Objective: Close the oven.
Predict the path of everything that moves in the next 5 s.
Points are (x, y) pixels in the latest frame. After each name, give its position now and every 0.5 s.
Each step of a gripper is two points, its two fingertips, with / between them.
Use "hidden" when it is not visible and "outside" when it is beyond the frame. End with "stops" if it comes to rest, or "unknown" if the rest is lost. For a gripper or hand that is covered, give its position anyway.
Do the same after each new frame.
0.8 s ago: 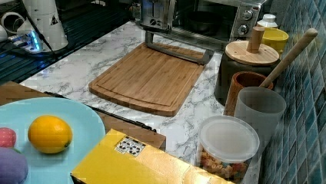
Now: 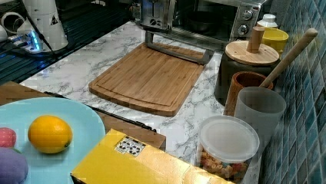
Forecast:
toaster oven door: (185, 41) (185, 41) (185, 41) (185, 41) (185, 41) (185, 41) (185, 41) (186, 40) (189, 37) (193, 31) (198, 24)
robot gripper: outside outside outside outside (157, 45)/(166, 46) (161, 46)/(170, 47) (165, 48)/(173, 48) (168, 47)/(176, 47) (169, 40)/(177, 39) outside outside

